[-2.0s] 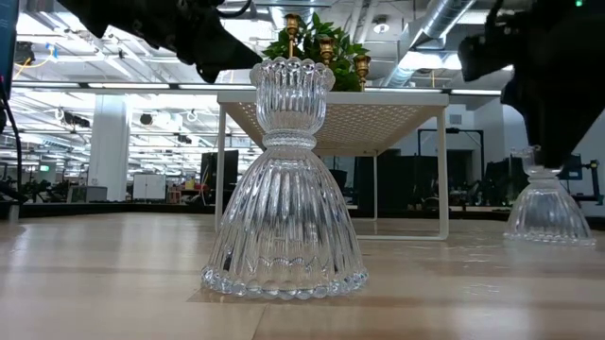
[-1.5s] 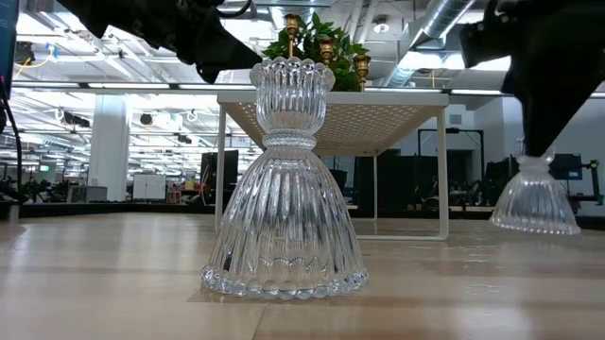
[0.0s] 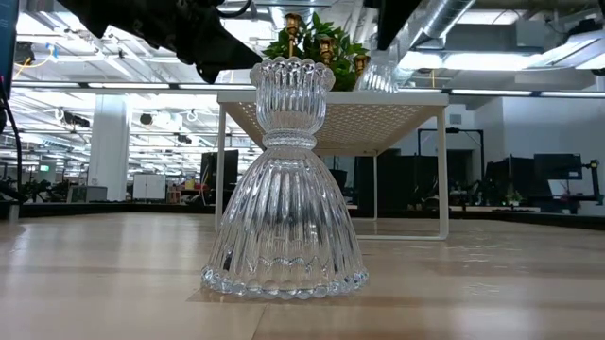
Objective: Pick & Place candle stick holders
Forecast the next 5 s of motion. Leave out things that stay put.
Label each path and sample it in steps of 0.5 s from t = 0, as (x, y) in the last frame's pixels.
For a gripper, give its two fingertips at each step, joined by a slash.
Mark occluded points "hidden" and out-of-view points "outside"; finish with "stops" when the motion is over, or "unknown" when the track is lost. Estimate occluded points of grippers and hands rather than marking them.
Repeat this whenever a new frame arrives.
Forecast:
ribbed clear glass candlestick holder: (381, 62) (371, 76) (360, 89) (350, 93) (356, 94) stops
robot's left gripper: (263, 67)/(263, 67) (263, 67)/(263, 67) (263, 67)/(263, 67) (263, 67)/(263, 67) (263, 67)/(263, 67) (263, 67)/(263, 67) (263, 67)/(263, 67) (261, 61)/(261, 61) outside outside outside
robot's right gripper: (385, 50)/(385, 50) (364, 68)/(363, 69) (363, 74)/(363, 75) (354, 72)/(352, 74) (360, 73)/(359, 75) (362, 71)/(359, 74) (364, 8)/(362, 15) outside (461, 0)/(461, 0) (459, 62)/(459, 62) (452, 112)/(452, 112)

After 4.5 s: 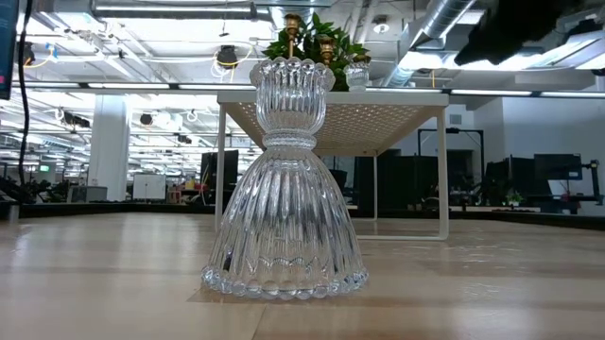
ribbed clear glass candlestick holder: (286, 178) (286, 178) (286, 178) (286, 178) (286, 178) (286, 178) (286, 178) (297, 178) (306, 168) (306, 120) (306, 72)
robot's left gripper: outside outside (242, 63)/(241, 62) (226, 133)/(226, 133) (221, 127)/(220, 127) (264, 172)/(245, 162) (303, 177)/(273, 155) (347, 158)/(325, 121) (348, 168)/(340, 140) (347, 70)/(337, 31) outside
robot's right gripper: (459, 62)/(459, 62) (452, 112)/(452, 112) stops

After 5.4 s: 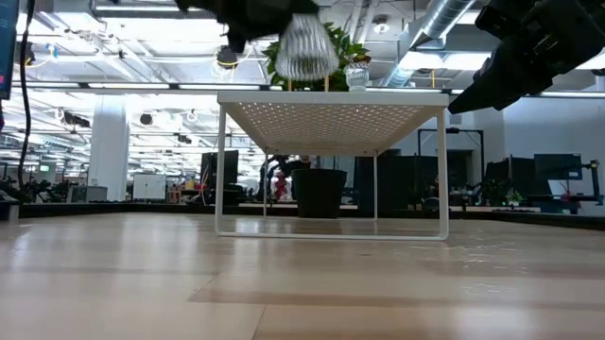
ribbed clear glass candlestick holder: (305, 33) (309, 52) (313, 70) stops
robot's left gripper: (314, 22)/(319, 9) (322, 78)/(329, 70) (321, 80)/(330, 71) (321, 80)/(331, 69) (314, 40)/(325, 22) outside outside outside outside (243, 3)/(243, 3) (243, 4)/(243, 3)
robot's right gripper: (451, 110)/(451, 110) (453, 113)/(453, 113) (453, 114)/(453, 114) (453, 114)/(453, 114) (454, 115)/(454, 115) (457, 118)/(457, 118) (460, 84)/(460, 84) (465, 34)/(465, 34) (488, 35)/(488, 35) (480, 61)/(480, 61) (471, 91)/(471, 91)

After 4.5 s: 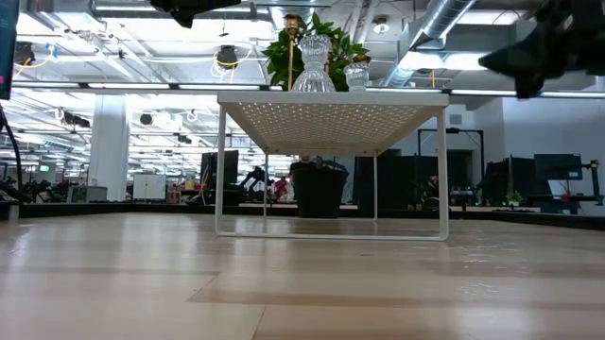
robot's left gripper: (243, 3)/(243, 3) (243, 4)/(243, 3) outside outside (146, 41)/(145, 40) (138, 80)/(138, 79) stops
robot's right gripper: (480, 61)/(480, 61) (471, 91)/(471, 91) (472, 94)/(472, 94) (472, 94)/(472, 94) (472, 94)/(472, 94) (474, 104)/(474, 104) stops

